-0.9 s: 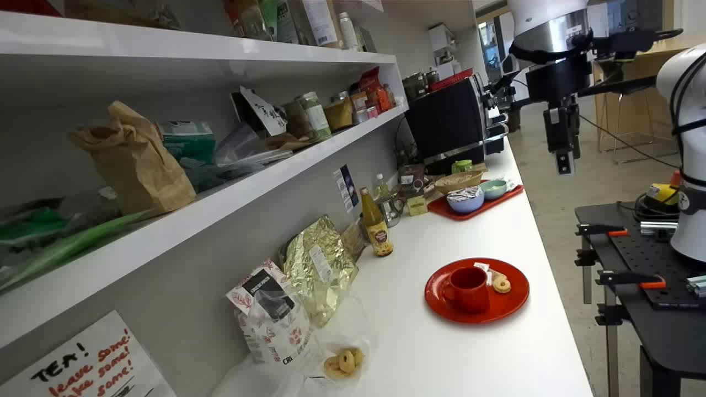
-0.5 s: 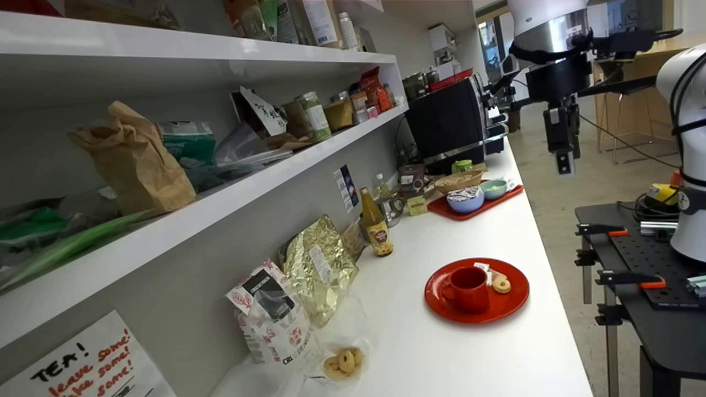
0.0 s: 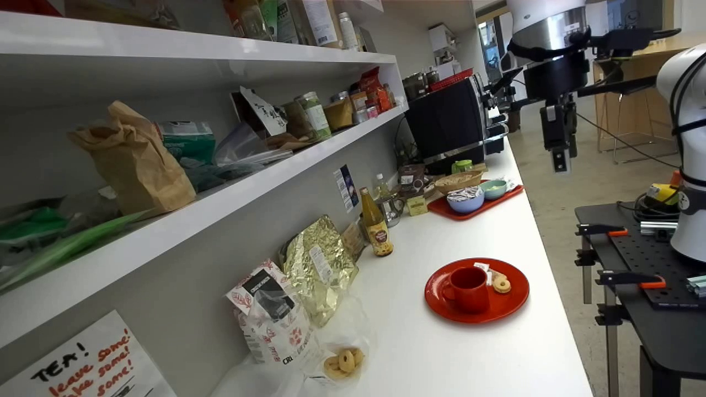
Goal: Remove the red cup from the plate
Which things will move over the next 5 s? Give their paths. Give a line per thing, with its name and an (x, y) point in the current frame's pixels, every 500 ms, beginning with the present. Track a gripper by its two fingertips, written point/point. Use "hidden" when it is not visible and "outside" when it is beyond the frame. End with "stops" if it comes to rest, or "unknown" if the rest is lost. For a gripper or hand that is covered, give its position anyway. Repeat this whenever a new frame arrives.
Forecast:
gripper: (566, 158)/(559, 173) (521, 165)/(502, 174) (501, 199)/(477, 212) (489, 218)/(464, 233) (497, 235)/(472, 252) (505, 247)/(480, 266) (508, 252)/(480, 271) (502, 247)/(472, 264) (489, 248)/(460, 264) (493, 261)/(465, 279) (495, 274)/(480, 285)

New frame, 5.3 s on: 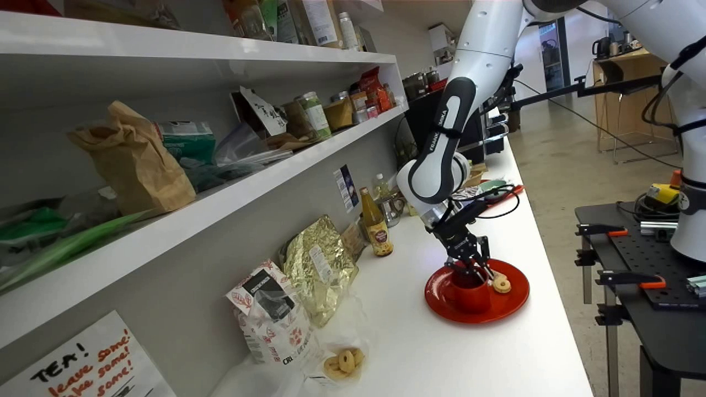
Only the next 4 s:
red cup: (470, 290) (468, 285) (464, 286) (461, 298) (460, 316) (460, 333) (462, 345) (463, 351) (466, 352)
gripper: (492, 278)/(485, 284) (488, 275)/(486, 277) (478, 269)/(476, 271) (473, 286)/(471, 288) (474, 304)/(472, 306) (477, 318)/(475, 320) (477, 329)/(476, 331) (479, 335)/(477, 337) (483, 335)/(481, 337)

